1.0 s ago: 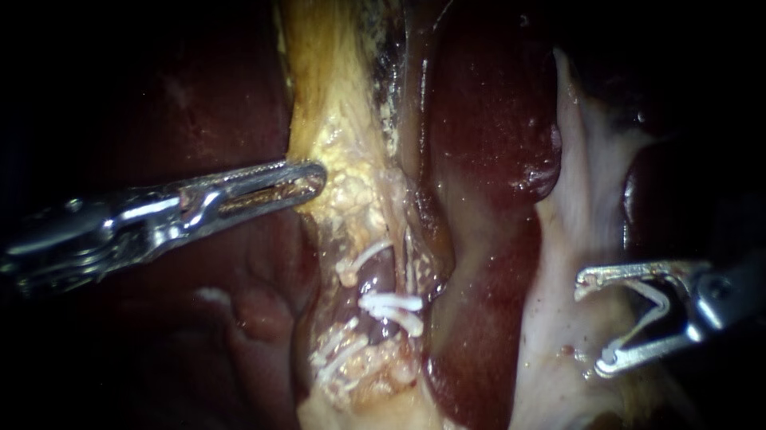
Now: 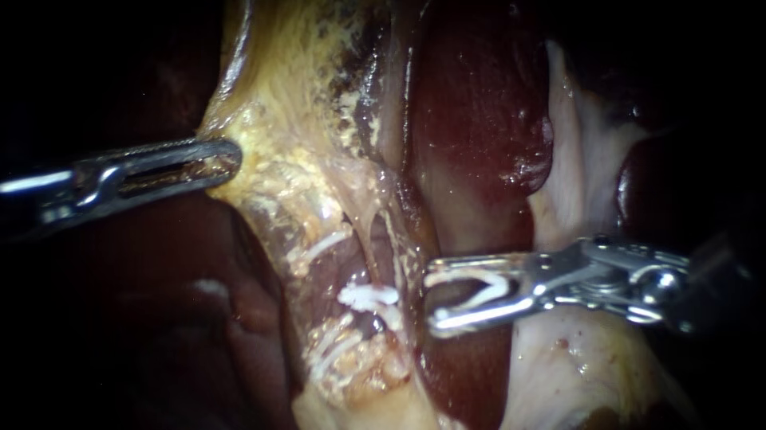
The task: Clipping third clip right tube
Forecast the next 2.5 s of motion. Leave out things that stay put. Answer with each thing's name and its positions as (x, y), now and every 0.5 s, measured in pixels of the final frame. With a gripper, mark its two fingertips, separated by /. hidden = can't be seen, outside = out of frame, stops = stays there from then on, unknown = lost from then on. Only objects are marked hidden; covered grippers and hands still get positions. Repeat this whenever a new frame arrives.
white surgical clip: (470, 293) (426, 279) (381, 266) (375, 266) (369, 266) (363, 266)
right gripper: (426, 268)/(431, 327) (387, 259)/(388, 309) (347, 250)/(345, 290) (340, 255)/(338, 285) (333, 260)/(332, 280) (326, 265)/(326, 275)

